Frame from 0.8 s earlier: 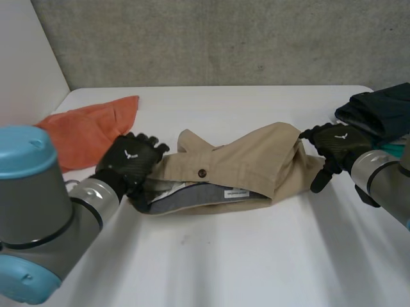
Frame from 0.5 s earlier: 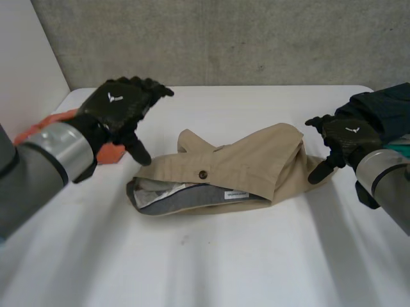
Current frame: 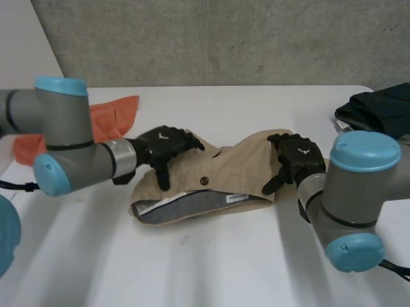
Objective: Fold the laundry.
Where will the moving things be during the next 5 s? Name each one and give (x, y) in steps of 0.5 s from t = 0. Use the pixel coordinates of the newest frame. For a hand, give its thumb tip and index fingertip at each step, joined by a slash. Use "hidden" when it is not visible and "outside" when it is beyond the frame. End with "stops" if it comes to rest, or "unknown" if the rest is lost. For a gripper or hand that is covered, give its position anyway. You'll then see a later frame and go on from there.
khaki shorts: (224, 177) (210, 129) (218, 179) (220, 198) (217, 198) (217, 190) (219, 122) (212, 63) (206, 131) (205, 157) (204, 152)
left robot hand: (165, 187)/(203, 148) (157, 102)/(168, 80) (227, 182)/(252, 122) (228, 223)/(252, 158) (182, 239)/(196, 192) (143, 211)/(152, 183) (123, 176)/(130, 160) (131, 106)/(138, 90) (136, 177)/(151, 133) (147, 237)/(168, 184) (155, 225)/(172, 186)
right robot hand: (265, 191)/(268, 138) (267, 91)/(261, 72) (268, 116)/(257, 71) (261, 175)/(250, 117) (248, 257)/(241, 193) (268, 221)/(259, 178) (293, 151)/(281, 133) (277, 77)/(266, 61) (276, 150)/(258, 109) (283, 202)/(264, 160) (274, 199)/(258, 166)

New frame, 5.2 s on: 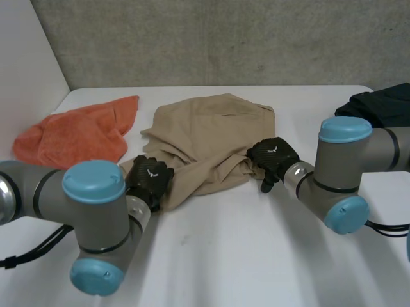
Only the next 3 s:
khaki shorts: (204, 148) (212, 164) (221, 179) (227, 153) (222, 76) (224, 159) (229, 191)
left robot hand: (158, 206)/(170, 175) (151, 203)/(162, 178) (143, 200)/(154, 180) (138, 198)/(147, 182) outside (146, 205)/(155, 186) (141, 253)/(152, 235)
right robot hand: (265, 189)/(249, 157) (281, 191)/(267, 166) (298, 193)/(285, 174) (311, 195)/(299, 181) outside (293, 187)/(281, 172) (309, 235)/(295, 221)

